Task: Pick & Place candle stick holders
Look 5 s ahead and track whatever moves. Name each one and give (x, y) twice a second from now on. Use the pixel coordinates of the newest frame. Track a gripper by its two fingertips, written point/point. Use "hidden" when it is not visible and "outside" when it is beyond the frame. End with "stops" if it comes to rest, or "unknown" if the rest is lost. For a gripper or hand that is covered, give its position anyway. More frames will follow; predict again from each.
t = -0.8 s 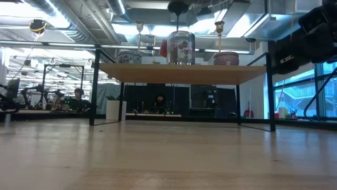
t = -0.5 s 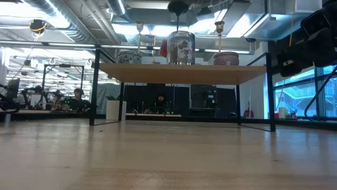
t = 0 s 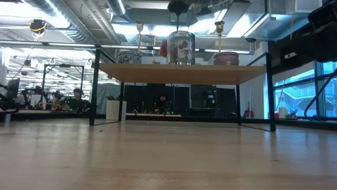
robot's left gripper: outside outside outside outside outside outside outside outside outside (23, 25)/(23, 25) (25, 34)/(24, 33)

